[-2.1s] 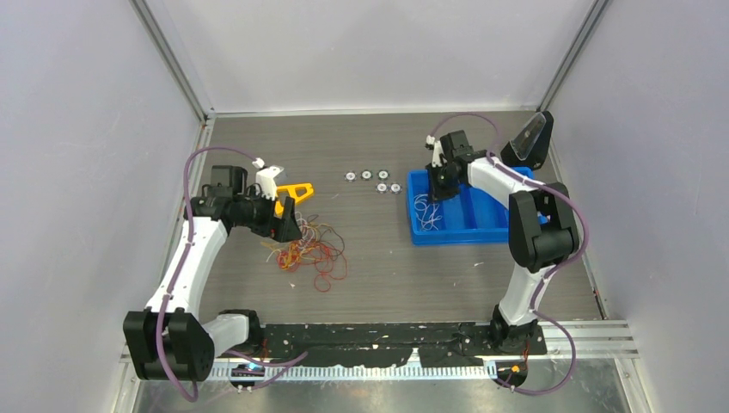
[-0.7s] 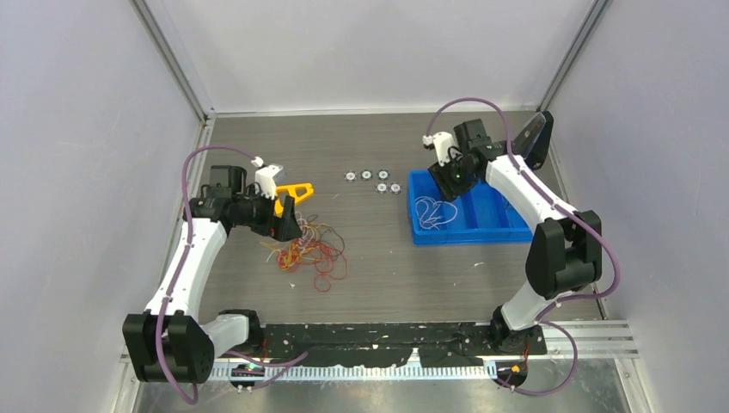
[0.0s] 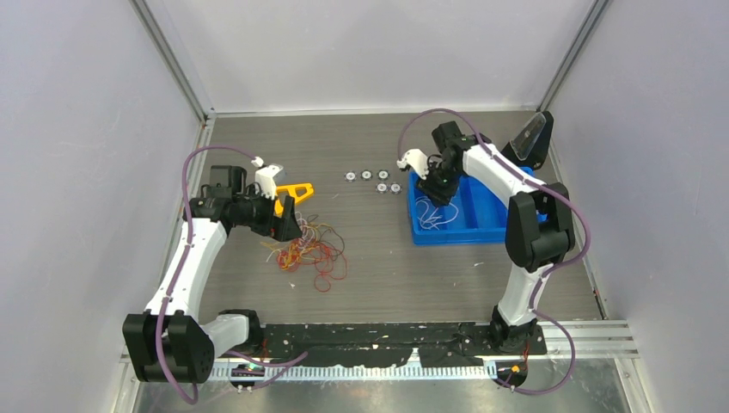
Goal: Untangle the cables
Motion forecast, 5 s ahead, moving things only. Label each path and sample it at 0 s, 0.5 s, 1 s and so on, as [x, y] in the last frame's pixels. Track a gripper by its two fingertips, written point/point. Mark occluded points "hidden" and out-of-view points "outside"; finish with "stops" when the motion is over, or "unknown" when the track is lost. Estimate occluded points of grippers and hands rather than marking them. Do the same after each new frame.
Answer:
yellow cable: [298, 243] [298, 243] [298, 243] [298, 243] [298, 243] [298, 243] [298, 243] [298, 243] [298, 243] [289, 234] [261, 184]
red cable: [316, 259] [316, 259] [316, 259] [316, 259] [316, 259] [316, 259] [316, 259] [316, 259] [315, 258] [317, 251] [349, 248]
orange cable: [301, 252] [301, 252] [301, 252] [301, 252] [301, 252] [301, 252] [301, 252] [301, 252] [300, 251] [303, 246] [334, 240]
dark brown cable: [323, 242] [323, 242] [323, 242] [323, 242] [323, 242] [323, 242] [323, 242] [323, 242] [323, 242] [328, 241] [363, 241]
robot's left gripper: [278, 223]/[302, 233] [278, 224]/[302, 233] [278, 224]/[302, 233] [278, 226]/[302, 234] [278, 225]/[302, 234] [277, 225]/[301, 233] [276, 224]/[300, 233] [274, 228]/[299, 239] [294, 248]/[301, 248] [285, 220]/[286, 220] [200, 120]/[202, 121]
robot's right gripper: [435, 206]/[439, 198] [431, 206]/[432, 200] [432, 204]/[432, 204] [417, 197]/[417, 197] [424, 190]/[425, 189] [419, 190]/[419, 190] [421, 202]/[425, 197] [422, 190]/[440, 173] [345, 225]/[360, 211] [320, 243]/[320, 242] [358, 248]/[359, 247]

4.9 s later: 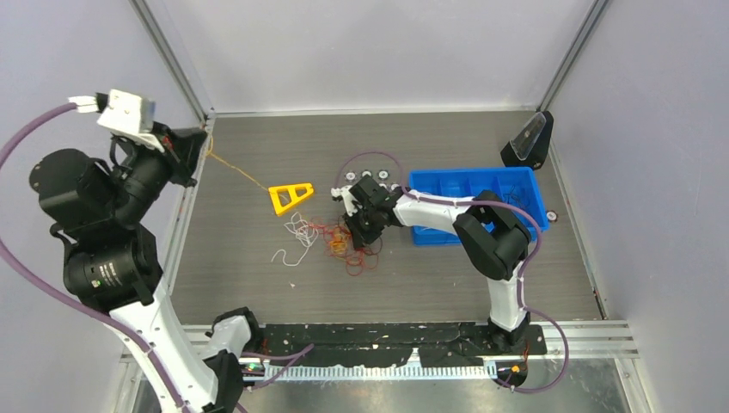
yellow cable: [268, 192] [238, 158] [214, 130] [218, 127] [238, 137] [282, 127] [368, 160] [424, 193] [441, 184] [443, 180] [448, 179]
red cable: [349, 248] [345, 250] [340, 252] [338, 250] [336, 245] stops
robot's left gripper: [203, 126]/[205, 126] outside outside [120, 6]/[121, 6] [160, 88]/[162, 88] [238, 193]/[269, 208] [270, 194]/[295, 216] [295, 199]/[316, 223] [295, 198]/[316, 220] stops
robot's right gripper: [357, 247]/[358, 246] [362, 248]/[364, 247] [360, 257]/[374, 238] [279, 210]/[285, 179] [262, 188]/[262, 188] [264, 104]/[264, 104] [363, 167]/[364, 166] [435, 193]/[436, 192] [450, 179]/[451, 179] [470, 173]/[471, 173] [463, 174]/[463, 174]

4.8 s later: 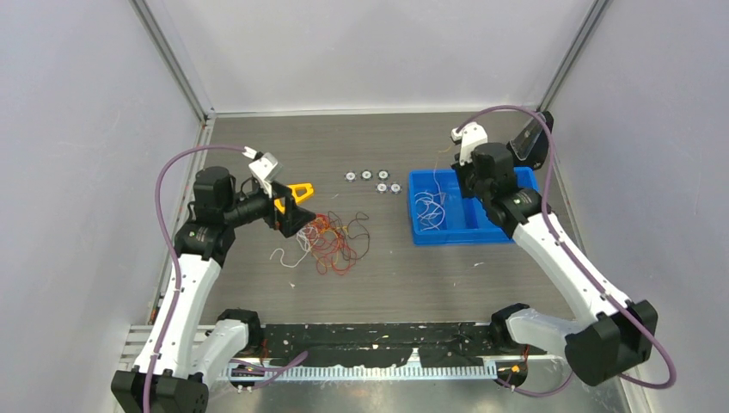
yellow cable: [443, 179] [456, 178] [466, 174] [467, 184] [473, 182] [471, 189] [460, 200] [449, 192] [456, 205] [458, 213] [459, 215]
robot's left gripper: [294, 191]/[316, 214] [293, 194]/[315, 216] [293, 195]/[315, 218] [293, 196]/[315, 219] [293, 197]/[315, 220] [292, 198]/[314, 220] [290, 201]/[313, 224] [289, 204]/[312, 226] stops
robot's right gripper: [463, 175]/[464, 175] [462, 170]/[462, 170] [463, 154]/[463, 153] [469, 174]/[470, 174] [476, 164]/[477, 164] [473, 167]/[473, 167] [448, 176]/[448, 176] [439, 164]/[439, 164] [457, 183]/[457, 183] [458, 219]/[458, 219] [450, 206]/[467, 202]

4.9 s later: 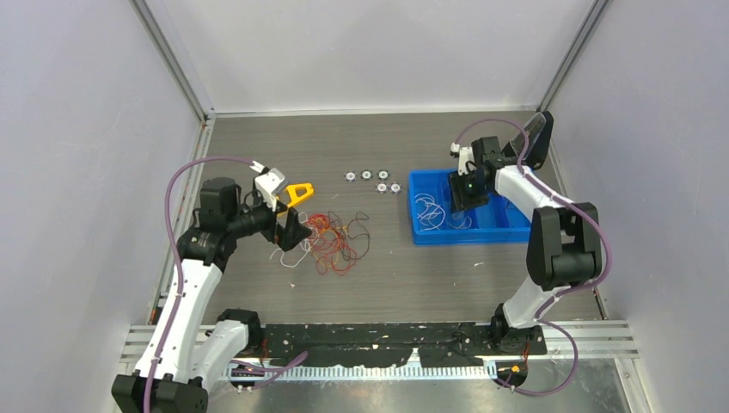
yellow cable: [459, 217] [462, 211] stops
red cable: [334, 242] [334, 242] [334, 242] [334, 242] [334, 242] [334, 242] [334, 242] [334, 242] [333, 243] [316, 214] [288, 160]
robot's left gripper: [289, 209]/[312, 230] [288, 215]/[311, 233] [290, 226]/[313, 241] [290, 226]/[312, 240] [289, 224]/[312, 240] [289, 224]/[311, 240] [287, 225]/[310, 240] [294, 232]/[315, 240] [310, 227]/[312, 227] [299, 196]/[300, 196] [240, 114]/[242, 114]
robot's right gripper: [452, 211]/[463, 209] [449, 196]/[475, 187] [475, 184]/[490, 180] [481, 186]/[489, 183] [461, 190]/[462, 190] [450, 208]/[452, 208] [450, 198]/[473, 190] [423, 194]/[444, 184] [339, 231]/[355, 219] [341, 237]/[347, 233] [342, 239]/[350, 232]

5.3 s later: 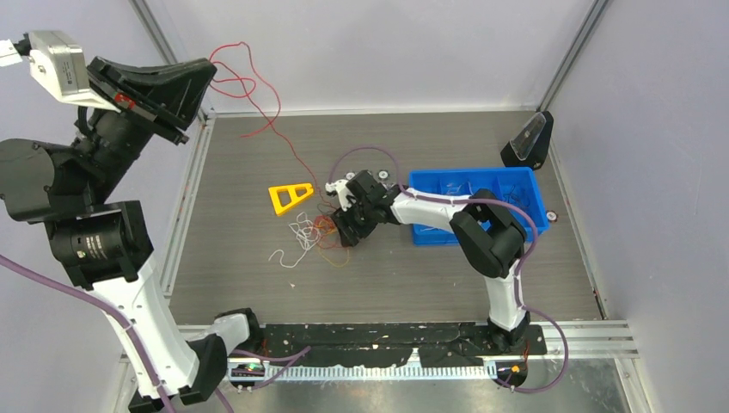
red cable: [271, 123] [294, 154] [299, 164] [309, 163] [351, 154] [340, 145] [473, 129] [479, 160] [478, 158] [496, 149] [494, 156]
orange cable: [329, 237] [340, 244] [341, 245] [335, 236] [338, 238] [323, 262] [317, 261] stops
dark brown cable: [341, 226] [350, 235] [350, 234] [342, 224] [343, 225] [335, 227] [323, 226] stops
robot's left gripper: [212, 56]/[213, 57] [245, 100]/[245, 101] [252, 115]/[253, 116] [252, 158]/[278, 175] [319, 183]/[338, 204] [322, 229]/[325, 230] [304, 227]/[317, 230] [297, 199]/[320, 213] [416, 126]/[431, 160] [494, 193]/[498, 208] [474, 171]/[487, 200]
robot's right gripper: [345, 244]/[356, 233] [349, 203]/[361, 172] [294, 183]/[305, 153] [287, 143]/[288, 143] [287, 87]/[287, 86] [317, 50]/[317, 49] [452, 10]/[452, 10] [496, 94]/[496, 94] [481, 102]/[481, 102] [485, 86]/[485, 86] [495, 90]/[495, 90]

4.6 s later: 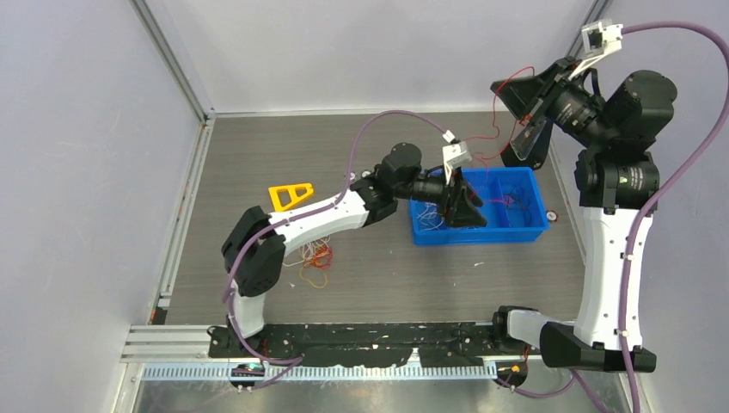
red cable: [501, 146] [491, 160] [486, 167] [469, 168] [445, 177] [426, 195] [420, 210] [428, 211] [436, 212] [433, 214] [421, 217]
robot's left gripper: [483, 204]/[488, 221] [460, 171]/[474, 204] [477, 154]/[492, 189] [491, 192]/[492, 193] [459, 159]/[459, 160] [449, 163]/[450, 164] [447, 186]/[447, 187] [449, 190]/[449, 191] [445, 190]/[445, 191] stops
robot's right gripper: [494, 84]/[494, 84] [494, 89]/[495, 89] [492, 89]/[492, 89] [509, 79]/[510, 78] [485, 192]/[491, 190] [481, 211]/[504, 180] [446, 198]/[459, 168] [439, 179]/[442, 171] [451, 167]/[451, 167] [453, 177]/[459, 162] [456, 209]/[465, 174]

